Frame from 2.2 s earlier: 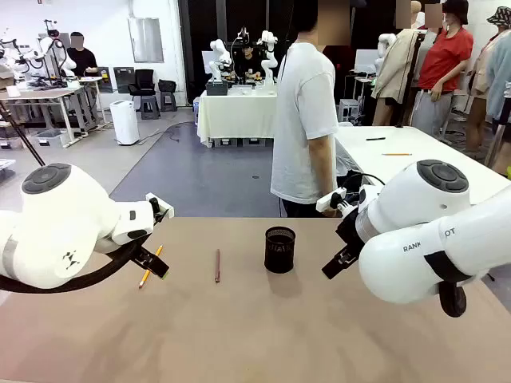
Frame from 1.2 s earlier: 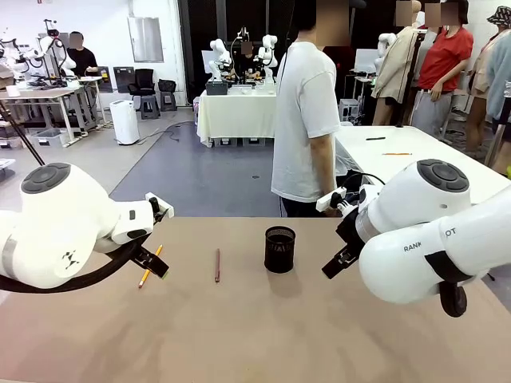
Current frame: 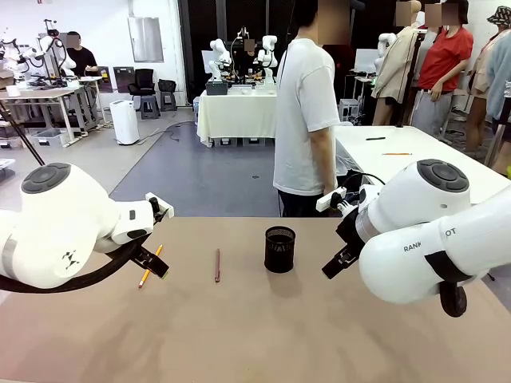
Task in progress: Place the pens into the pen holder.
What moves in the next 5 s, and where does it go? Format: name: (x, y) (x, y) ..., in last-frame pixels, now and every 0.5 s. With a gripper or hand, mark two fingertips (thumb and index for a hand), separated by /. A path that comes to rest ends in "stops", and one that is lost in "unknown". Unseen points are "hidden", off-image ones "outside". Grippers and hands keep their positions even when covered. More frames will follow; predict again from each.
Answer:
robot's left gripper: (163, 275)/(138, 258) (168, 275)/(143, 258) (156, 248)/(137, 234) (126, 202)/(113, 189) (110, 182)/(100, 171) (105, 172)/(94, 161) (107, 159)/(96, 147) (107, 155)/(96, 142) stops
robot's right gripper: (351, 256)/(326, 275) (344, 258)/(318, 276) (339, 235)/(314, 250) (366, 190)/(347, 201) (405, 159)/(396, 168) (442, 130)/(437, 137) (448, 122)/(441, 133) (458, 122)/(449, 132) stops

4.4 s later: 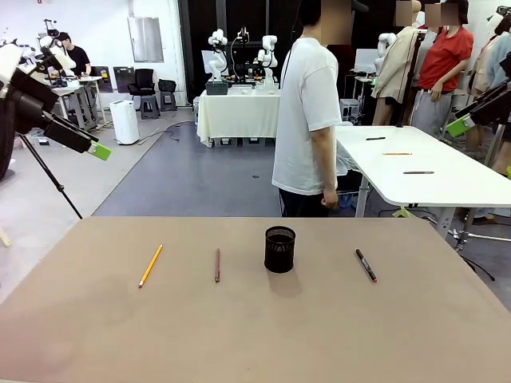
black pen with red end: (375, 139) (375, 139) (375, 139) (371, 129) (364, 124) (359, 125) (357, 131) (355, 135) (356, 134) (362, 132) (358, 129)
hand on the left: (336, 204)/(331, 207) (332, 204)/(327, 207) (327, 204)/(323, 207) (352, 167)/(349, 171) (366, 132)/(366, 136) (364, 123)/(366, 127) (362, 129)/(365, 133) (360, 133)/(363, 137) (361, 132)/(364, 136) (369, 130)/(372, 134) (364, 128)/(368, 133)
hand on the right: outside outside (370, 138)/(376, 138) (366, 129)/(372, 128) (360, 123)/(367, 122) (356, 122)/(362, 124) (361, 127)/(367, 128) (378, 136)/(385, 136) (381, 144)/(388, 145) (366, 131)/(372, 133) (352, 126)/(358, 128)
robot's right gripper: (457, 122)/(448, 132) (457, 122)/(448, 132) (457, 122)/(448, 132) (424, 144)/(402, 149) (415, 194)/(385, 197) (402, 216)/(372, 220) (402, 219)/(371, 222) (387, 241)/(357, 242) (381, 253)/(349, 254) (378, 261)/(350, 261) (369, 260)/(356, 260)

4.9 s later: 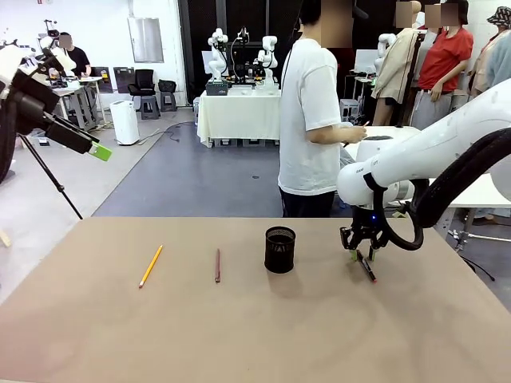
black marker with pink end: (366, 266) (365, 252) (364, 237) (330, 204) (303, 172) (302, 172) (291, 188) (278, 207) (271, 233) (283, 247) (281, 249)
black pen with red end: (358, 129) hidden hidden hidden hidden hidden hidden (348, 132) (336, 134) (325, 138) (318, 147)
maroon pen: hidden hidden hidden (416, 172) hidden hidden hidden hidden hidden hidden (315, 149)
hand on the left: (363, 128)/(366, 132) (369, 132)/(372, 136) (374, 136)/(377, 140) (373, 133)/(375, 137) (363, 128)/(366, 132) (357, 128)/(360, 132) (354, 129)/(357, 134) (351, 130)/(354, 135) (343, 132)/(346, 138) (331, 139)/(333, 144) (320, 143)/(321, 148)
hand on the right: (352, 126)/(358, 128) outside outside (412, 174)/(419, 172) outside (343, 124)/(348, 126) (343, 125)/(348, 128) (343, 128)/(348, 130) (334, 130)/(339, 133) (323, 133)/(327, 140) (318, 141)/(318, 150)
robot's right gripper: (370, 260)/(354, 260) (364, 259)/(360, 259) (360, 234)/(356, 234) (322, 194)/(319, 194) (298, 163)/(296, 165) (296, 162)/(295, 163) (280, 179)/(279, 180) (272, 198)/(271, 200) (271, 205)/(269, 209) (277, 198)/(274, 208) (294, 187)/(292, 199)

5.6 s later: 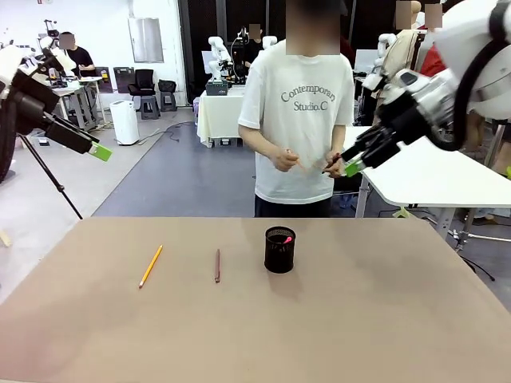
black pen with red end: (331, 164) (336, 170) (321, 173) (296, 169) (293, 168) (275, 186) (272, 216) (274, 242) stops
orange pencil: (297, 162) (268, 191) (272, 232) (274, 239) stops
maroon pen: (333, 163) (339, 166) (323, 168) (299, 165) (298, 165) (315, 166) (320, 168) (319, 170) (311, 172) (297, 190) (280, 218)
hand on the left: (294, 155)/(298, 160) (264, 176)/(266, 183) (270, 215)/(267, 222) (288, 163)/(289, 171) (293, 156)/(294, 162) (271, 169)/(272, 177) (272, 176)/(272, 183) (282, 177)/(282, 184) (301, 168)/(301, 174) (298, 178)/(298, 184) (281, 201)/(278, 208)
hand on the right: (333, 157)/(326, 168) (338, 163)/(332, 171) (322, 166)/(316, 175) (298, 161)/(292, 170) (296, 161)/(291, 170) (314, 161)/(311, 170) (319, 164)/(315, 172) (320, 167)/(312, 175) (315, 169)/(305, 178) (316, 182)/(311, 191) (322, 201)/(324, 211)
robot's left gripper: (108, 156)/(96, 143) (108, 156)/(96, 143) (108, 156)/(96, 143) (108, 156)/(96, 143) (108, 156)/(96, 143) (108, 156)/(96, 143) (108, 156)/(96, 143) (130, 177)/(111, 164) (145, 211)/(117, 199) (148, 210)/(120, 198) (133, 215)/(101, 204)
robot's right gripper: (344, 160)/(347, 172) (378, 142)/(383, 152) (401, 125)/(404, 133) stops

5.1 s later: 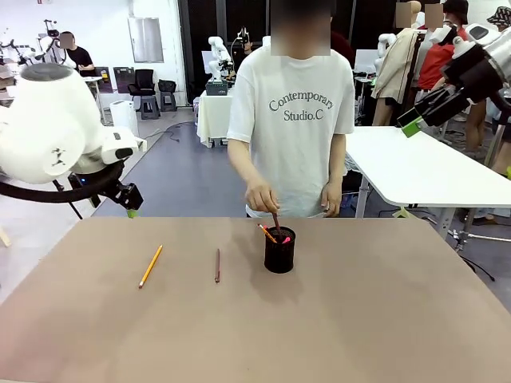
yellow pencil: (150, 266) (150, 266) (150, 266) (150, 266) (150, 266) (150, 266) (150, 266) (152, 265) (155, 260) (159, 255) (171, 236)
maroon pen: (276, 223) (274, 235) stops
hand on the left: (277, 206)/(275, 212) (278, 182)/(281, 188) (278, 174)/(284, 179) outside outside outside outside outside outside outside outside
hand on the right: (323, 205)/(327, 215) (325, 214)/(327, 221) (325, 215)/(327, 223) outside outside outside outside outside outside outside outside
robot's left gripper: (131, 214)/(98, 203) (140, 233)/(108, 227) (146, 244)/(114, 241) (148, 248)/(116, 244) (156, 256)/(126, 253) (162, 259)/(133, 255) (162, 259)/(142, 256) (156, 257)/(149, 256) (154, 258)/(152, 258) (163, 246)/(161, 246) (186, 222)/(185, 223)

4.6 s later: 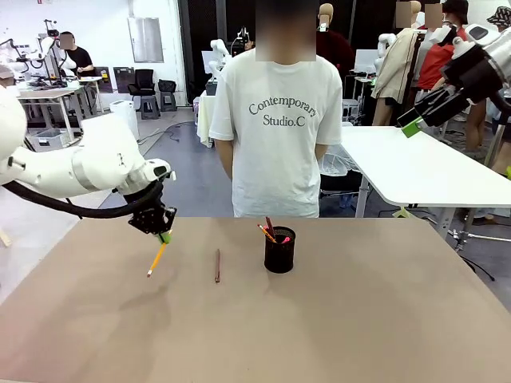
yellow pencil: (160, 254) (174, 232) (188, 211) (202, 199) (217, 194) (249, 186) (278, 174) (280, 181) (278, 195) (282, 206) (283, 221)
robot's left gripper: (168, 241)/(165, 242) (189, 219)/(188, 219) (198, 185)/(198, 185) (198, 187)/(197, 187) (214, 180)/(213, 180) (250, 170)/(249, 170) (280, 162)/(279, 161) (282, 168)/(281, 167) (279, 183)/(278, 182) (285, 193)/(284, 192) (290, 198)/(285, 192)

